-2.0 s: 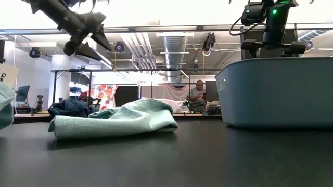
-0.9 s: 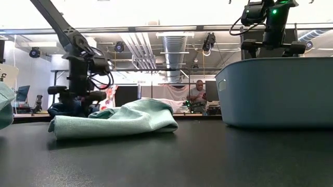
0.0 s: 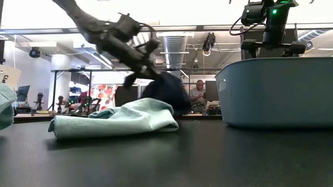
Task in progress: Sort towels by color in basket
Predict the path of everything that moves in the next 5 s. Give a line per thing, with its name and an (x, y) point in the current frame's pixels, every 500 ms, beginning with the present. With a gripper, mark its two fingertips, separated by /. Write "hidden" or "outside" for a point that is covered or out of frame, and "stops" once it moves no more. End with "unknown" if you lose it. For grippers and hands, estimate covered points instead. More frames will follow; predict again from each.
navy blue towel: (166, 96) (181, 102) (181, 110) (182, 110) (183, 111) (195, 108) (216, 78) (252, 63) hidden hidden hidden
left gripper: (159, 77)/(161, 75) (183, 83)/(186, 81) (170, 74)/(180, 66) (143, 69)/(150, 58) (116, 63)/(120, 50) (122, 50)/(128, 38) (128, 31)/(131, 19) (126, 15)/(127, 2) (121, 25)/(126, 10) (113, 53)/(116, 35) (114, 72)/(118, 54)
right gripper: (256, 66)/(283, 68) (253, 62)/(274, 65) (248, 63)/(271, 66) (208, 80)/(230, 82) (169, 98)/(189, 98) (186, 105)/(202, 107) (219, 69)/(223, 69) (257, 64)/(263, 63) (263, 91)/(271, 91) (252, 69)/(271, 67) (223, 36)/(236, 41)

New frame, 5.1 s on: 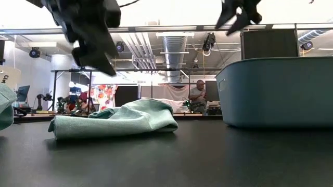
teal towel: (114, 120) (135, 119) (155, 119) (153, 116) (148, 100) (239, 32) hidden hidden hidden hidden hidden
left gripper: (115, 76)/(119, 57) (114, 64)/(120, 51) (112, 52)/(121, 46) (80, 29)/(86, 17) (74, 36)/(78, 27) (86, 45)/(92, 34) (113, 45)/(123, 26) (123, 41)/(133, 16) (123, 41)/(131, 18) (126, 43)/(133, 22) (126, 45)/(133, 24)
right gripper: (216, 29)/(227, 35) (199, 37)/(207, 36) (183, 44)/(188, 37) (165, 107)/(173, 101) (160, 95)/(166, 92) (250, 30)/(256, 28) (266, 79)/(276, 80) (247, 83)/(267, 86) outside outside outside

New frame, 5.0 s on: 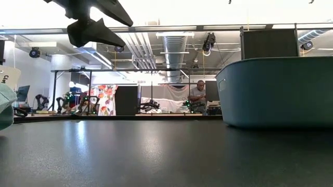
light green towel: hidden (299, 57) (270, 17) (247, 29) (246, 38) (261, 45) (253, 57) (249, 65) stops
teal towel with tag: (6, 104) (6, 104) (6, 104) (6, 104) (6, 104) (6, 104) (6, 104) (6, 104) (6, 104) (8, 111) (31, 112)
left gripper: (126, 45)/(133, 24) (127, 46)/(135, 26) (127, 46)/(135, 26) (127, 46)/(135, 26) (126, 46)/(134, 25) (106, 47)/(114, 27) (60, 48)/(69, 32) (23, 44)/(31, 29) (0, 31)/(5, 12) outside outside
right gripper: outside outside outside outside outside outside outside (234, 56)/(247, 61) (228, 24)/(238, 37) (229, 25)/(238, 37) outside

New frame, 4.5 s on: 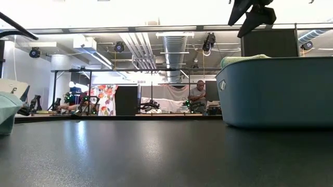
light green towel: (249, 65) (249, 65) (249, 65) (249, 65) (249, 65) (249, 65) (249, 65) (250, 65) (259, 64) (261, 66) (263, 67)
light green towel: hidden hidden (79, 41) (64, 31) (120, 28) (216, 32) (291, 35) (291, 47) (297, 57) hidden hidden
teal towel with tag: (8, 111) (31, 112) (53, 113) (62, 113) stops
right gripper: (229, 25)/(238, 37) outside outside outside outside outside (303, 19)/(309, 17) (308, 45)/(316, 46) (294, 65)/(304, 65) (286, 66)/(302, 67) (278, 67)/(299, 68)

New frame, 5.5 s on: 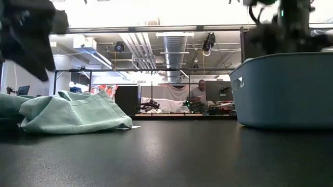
teal towel with tag: (62, 113) (70, 113) (115, 94) (187, 35) (229, 33) (271, 30) (302, 37) (297, 60) (295, 54) (292, 48) hidden
left gripper: (47, 82)/(55, 71) (84, 111)/(92, 109) (120, 83)/(125, 81) outside outside outside outside outside outside outside outside
right gripper: (271, 68)/(297, 70) (221, 10)/(238, 23) (195, 7)/(207, 0) outside outside outside (295, 29)/(302, 28) (292, 73)/(303, 74) (282, 58)/(301, 58) (272, 50)/(294, 49) (277, 83)/(292, 84)

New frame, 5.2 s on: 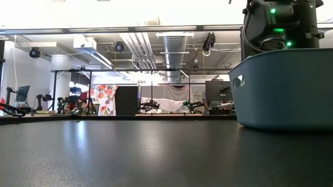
left gripper: outside outside outside outside outside (88, 15)/(77, 4) (86, 31)/(74, 21) (83, 46)/(72, 38) (82, 54)/(72, 47) (82, 56)/(73, 49) (83, 58)/(75, 52)
right gripper: (278, 96)/(291, 98) (261, 54)/(270, 60) (243, 11)/(249, 22) (253, 12)/(260, 15) (263, 13)/(272, 8) (273, 14)/(284, 1) (272, 24)/(285, 14) (271, 34)/(286, 27) (271, 39)/(288, 30) (271, 40)/(292, 26) (271, 41)/(295, 23)

